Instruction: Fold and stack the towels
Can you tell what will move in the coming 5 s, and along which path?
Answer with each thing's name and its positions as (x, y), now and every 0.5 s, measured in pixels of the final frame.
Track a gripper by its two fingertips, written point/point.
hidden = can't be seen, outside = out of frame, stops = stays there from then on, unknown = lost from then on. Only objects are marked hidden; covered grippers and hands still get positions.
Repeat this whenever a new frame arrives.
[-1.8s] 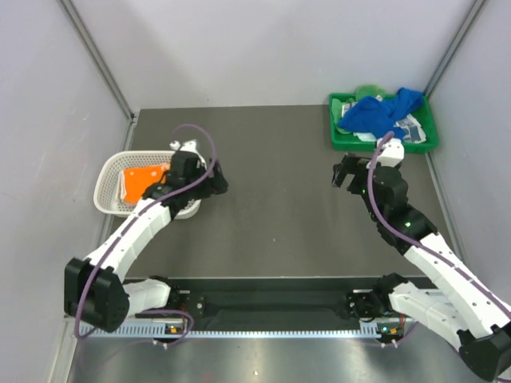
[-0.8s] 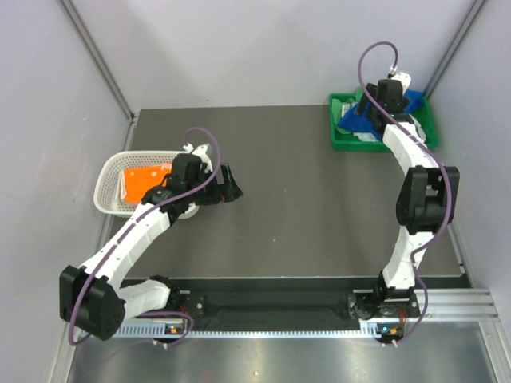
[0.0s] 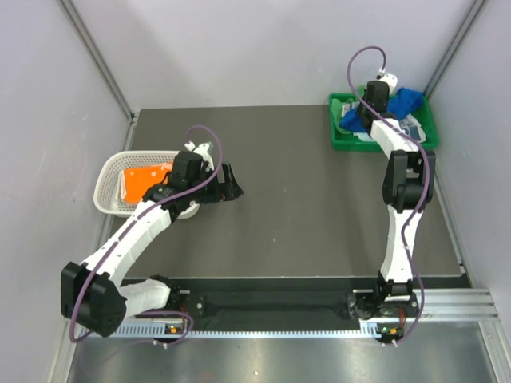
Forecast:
blue towel: (380, 113) (387, 106) (351, 144) (300, 202) (290, 220) (282, 226) stops
robot's left gripper: (218, 195)/(242, 192) (218, 194)/(242, 191) (218, 193)/(242, 190) (219, 195)/(242, 189) (250, 201)/(272, 198) (284, 176)/(301, 173) (298, 176)/(306, 173) (301, 170)/(301, 170) (284, 162)/(284, 162) (267, 183)/(267, 183) (266, 182)/(266, 182)
robot's right gripper: (362, 109)/(365, 110) (376, 85)/(376, 85) (336, 95)/(336, 95) (279, 221)/(279, 221) (294, 220)/(314, 217) (343, 186)/(356, 190) (335, 191)/(347, 194) (331, 193)/(342, 196) (320, 186)/(330, 189) (318, 177)/(328, 180) (317, 176)/(327, 179)

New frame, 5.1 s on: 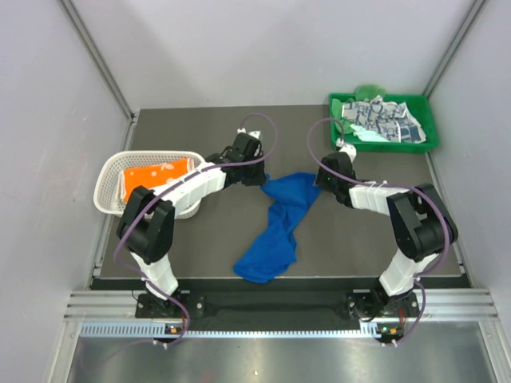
blue towel: (279, 226) (279, 226) (280, 219) (294, 155) (298, 145) (298, 158) (283, 159) (280, 152) (282, 168) (283, 176) (283, 178)
robot's left gripper: (266, 182)/(266, 182) (265, 182)/(265, 182) (261, 180)/(261, 180) (241, 125)/(241, 125) (217, 96)/(217, 96) (213, 80)/(213, 80) (229, 56)/(229, 56) (233, 74)/(233, 74) (243, 125)/(243, 125) (243, 126)/(243, 126) (246, 145)/(246, 145)
robot's right gripper: (317, 179)/(328, 181) (315, 176)/(319, 177) (320, 164)/(320, 164) (356, 110)/(356, 110) (416, 85)/(416, 85) (405, 66)/(405, 66) (332, 45)/(332, 45) (320, 63)/(320, 63) (321, 107)/(321, 107) (327, 124)/(327, 124) (327, 145)/(327, 145)

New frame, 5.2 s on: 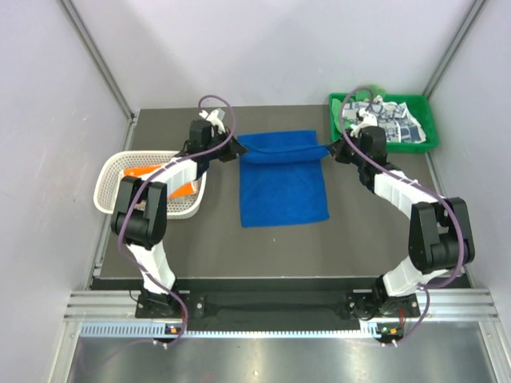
robot's left gripper: (247, 151)/(247, 151) (245, 152)/(245, 152) (244, 161)/(244, 161) (245, 172)/(245, 172) (243, 164)/(243, 164) (246, 189)/(246, 189) (249, 202)/(250, 202) (245, 207)/(249, 206) (242, 212)/(248, 211) (243, 197)/(246, 197) (243, 155)/(252, 152)
robot's right gripper: (328, 147)/(328, 147) (331, 148)/(331, 148) (329, 158)/(329, 158) (329, 167)/(329, 167) (332, 163)/(332, 163) (328, 188)/(328, 188) (325, 198)/(326, 198) (325, 203)/(330, 205) (328, 204)/(334, 206) (330, 191)/(337, 193) (317, 155)/(324, 157)

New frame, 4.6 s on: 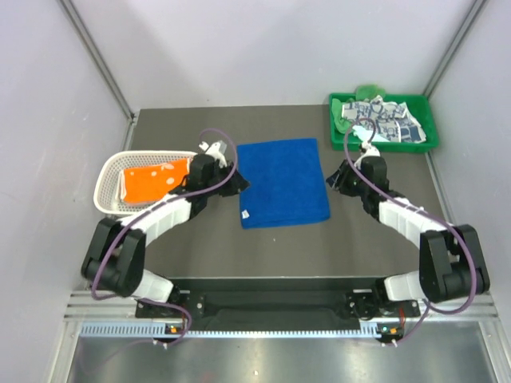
blue towel: (282, 184) (282, 184) (282, 184) (282, 184) (282, 184) (282, 184) (281, 181) (281, 181) (281, 184) (281, 189) (282, 196)
robot's left gripper: (245, 185)/(249, 184) (241, 151)/(250, 148) (234, 149)/(244, 146) (236, 149)/(246, 145) (239, 147)/(244, 145) (240, 146)/(241, 146) (237, 143)/(238, 143) (239, 143)/(239, 143) (238, 144)/(239, 144) (239, 159)/(239, 159) (240, 179)/(241, 178)
robot's right gripper: (327, 180)/(335, 183) (315, 149)/(322, 151) (311, 135)/(320, 136) (308, 140)/(317, 141) (309, 139)/(316, 139) (311, 140)/(312, 140) (311, 137)/(311, 137) (313, 129)/(313, 129) (317, 140)/(317, 140) (323, 159)/(323, 159) (327, 177)/(327, 177)

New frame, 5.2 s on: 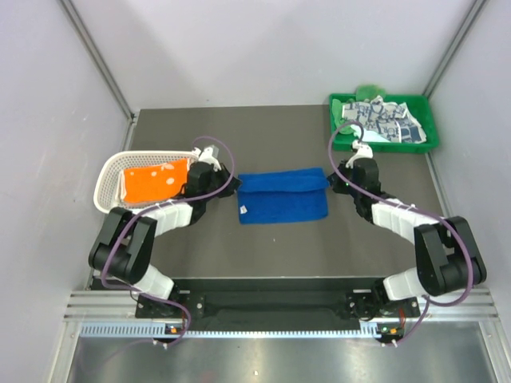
robot's left gripper: (240, 182)/(240, 182) (240, 193)/(240, 193) (239, 201)/(240, 200) (232, 192)/(238, 191) (247, 205)/(249, 205) (248, 213)/(250, 212) (243, 216)/(251, 215) (234, 198)/(248, 195) (230, 202)/(246, 199) (235, 201)/(250, 196) (238, 201)/(252, 195)
robot's right gripper: (329, 178)/(329, 178) (330, 190)/(330, 190) (328, 196)/(329, 196) (327, 194)/(335, 195) (315, 199)/(322, 200) (323, 208)/(324, 209) (329, 211)/(331, 211) (327, 209)/(334, 211) (326, 215)/(327, 215) (330, 215)/(332, 215) (328, 200)/(336, 202)

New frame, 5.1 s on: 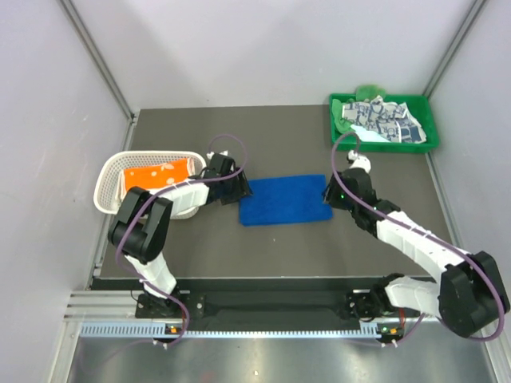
blue towel: (285, 200) (285, 199) (274, 202) (245, 202) (207, 187) (183, 177) (178, 175) (175, 177) (172, 179) (169, 182) (162, 184)
robot's left gripper: (238, 201)/(252, 195) (248, 199)/(256, 195) (249, 197)/(249, 197) (212, 191)/(212, 191) (179, 166)/(180, 166) (154, 157)/(154, 157) (143, 158)/(143, 158) (132, 163)/(132, 163) (125, 177)/(132, 175) (126, 174)/(139, 170) (154, 199)/(165, 192)
robot's right gripper: (324, 193)/(332, 195) (311, 200)/(318, 201) (312, 189)/(321, 190) (310, 172)/(319, 172) (308, 163)/(316, 163) (306, 160)/(314, 159) (299, 157)/(307, 157) (298, 159)/(306, 158) stops

